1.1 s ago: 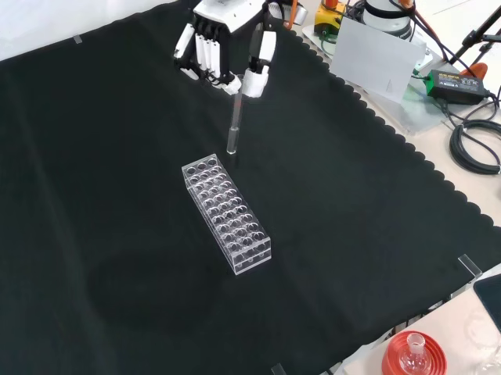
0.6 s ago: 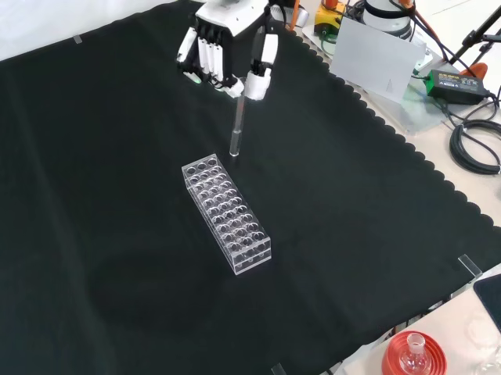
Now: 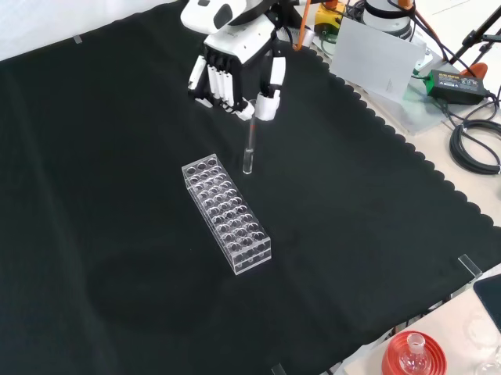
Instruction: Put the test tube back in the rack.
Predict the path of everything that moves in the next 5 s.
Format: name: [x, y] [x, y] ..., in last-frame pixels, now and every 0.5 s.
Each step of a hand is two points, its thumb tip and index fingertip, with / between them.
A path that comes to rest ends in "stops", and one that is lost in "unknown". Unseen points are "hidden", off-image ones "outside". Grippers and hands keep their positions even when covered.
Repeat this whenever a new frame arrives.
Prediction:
clear glass test tube: [250, 138] [254, 147] [257, 162] [254, 172] [249, 178] [243, 183] [242, 182] [240, 181] [243, 186] [244, 189] [244, 192]
white and black robot hand: [261, 116]/[250, 116] [265, 127]/[251, 127] [265, 145]/[253, 146] [262, 154]/[250, 156] [257, 161]/[245, 164] [251, 167]/[239, 170] [249, 166]/[237, 169] [247, 165]/[236, 168] [251, 170]/[239, 172] [253, 174]/[241, 176] [253, 177]/[242, 180]

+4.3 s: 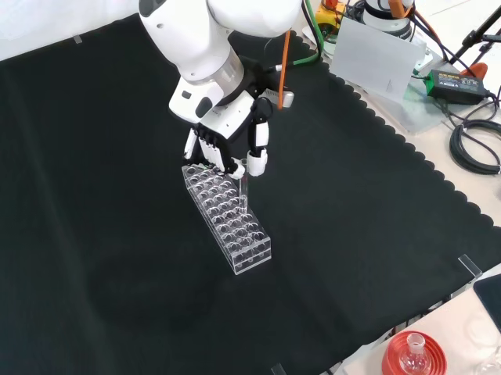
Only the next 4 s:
clear glass test tube: [244, 188] [244, 191] [244, 194] [244, 197] [243, 200] [242, 202] stops
white and black robot hand: [253, 173]/[240, 175] [253, 176]/[241, 179] [253, 179]/[242, 182] [253, 182]/[242, 186] [251, 185]/[240, 189] [250, 188]/[239, 192] [250, 191]/[238, 195] [250, 192]/[239, 196] [264, 190]/[234, 201]

